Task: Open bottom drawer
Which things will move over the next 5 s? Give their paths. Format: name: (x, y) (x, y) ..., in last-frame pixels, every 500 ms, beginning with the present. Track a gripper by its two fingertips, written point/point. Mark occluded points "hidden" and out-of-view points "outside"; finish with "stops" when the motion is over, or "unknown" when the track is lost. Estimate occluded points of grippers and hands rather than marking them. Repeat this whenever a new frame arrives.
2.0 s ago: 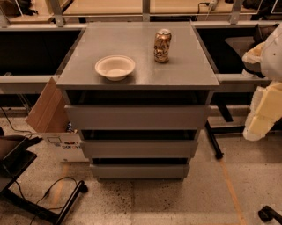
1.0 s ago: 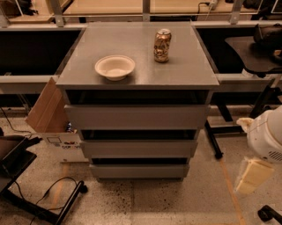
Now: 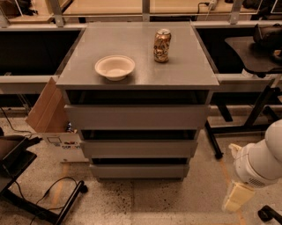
white gripper with yellow fingers: (230, 146)/(227, 209) (214, 142)/(213, 200) (199, 138)/(198, 191) (188, 140)/(189, 189) (181, 143)/(182, 189) (177, 146)/(177, 190) (175, 149)/(174, 191) (172, 151)/(172, 193) (168, 154)/(171, 194) (167, 156)/(170, 194) (167, 160)/(170, 196)

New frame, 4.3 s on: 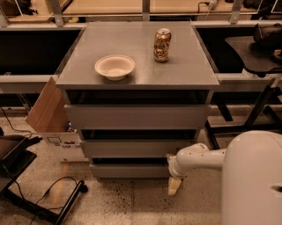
white gripper with yellow fingers: (167, 155)/(171, 194) (167, 159)/(170, 195) (166, 164)/(169, 200) (166, 164)/(169, 199) (166, 163)/(169, 198) (166, 162)/(168, 196) (166, 162)/(168, 195) (165, 162)/(167, 195) (165, 164)/(167, 196) (165, 165)/(168, 197) (165, 167)/(168, 199)

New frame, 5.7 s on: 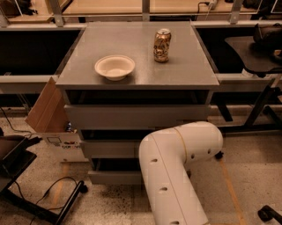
white gripper with yellow fingers: (166, 171)/(168, 201) (166, 172)/(169, 203) (167, 172)/(169, 203) (167, 172)/(169, 203) (167, 172)/(169, 203) (168, 172)/(170, 203) (174, 173)/(177, 204) (175, 174)/(178, 206) (176, 176)/(179, 207) (176, 177)/(179, 208) (175, 179)/(178, 210)

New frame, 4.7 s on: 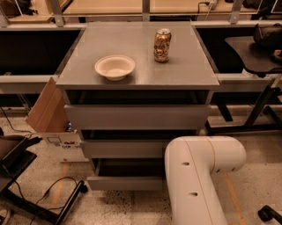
white gripper with yellow fingers: (176, 177)/(179, 208) (174, 180)/(177, 211) (174, 183)/(177, 214) (173, 185)/(176, 216) (171, 186)/(174, 216) (169, 187)/(171, 217) (165, 187)/(167, 218) (167, 187)/(169, 215) (177, 184)/(185, 203) (177, 184)/(185, 203) (178, 181)/(185, 201)

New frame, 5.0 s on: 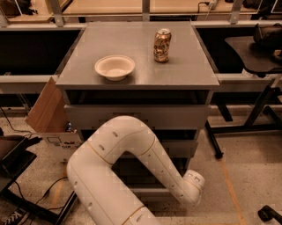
grey drawer: (140, 181) (140, 181) (140, 181) (140, 181) (140, 181) (140, 182) (140, 186) stops
white gripper with yellow fingers: (178, 181)/(185, 201) (181, 175)/(187, 194) (181, 172)/(186, 190) (179, 171)/(183, 188) (175, 171)/(178, 187) (175, 172)/(177, 189) (174, 176)/(175, 196) (173, 178)/(174, 199) (171, 184)/(171, 207) (172, 188)/(171, 215) (168, 183)/(168, 207)

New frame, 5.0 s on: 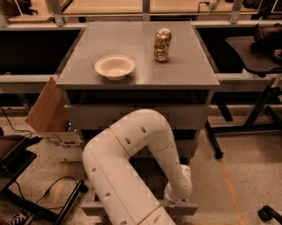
grey drawer: (140, 188) (140, 188) (140, 188) (140, 188) (140, 188) (140, 189) (140, 191) (140, 192) (140, 194) (140, 195) (140, 197)
white gripper with yellow fingers: (168, 183)/(168, 207) (166, 175)/(168, 194) (167, 170)/(169, 187) (168, 170)/(169, 188) (169, 171)/(170, 189) (172, 183)/(171, 202) (174, 188)/(172, 209) (176, 190)/(174, 211) (176, 190)/(176, 213) (175, 190)/(177, 215) (174, 189)/(178, 217)

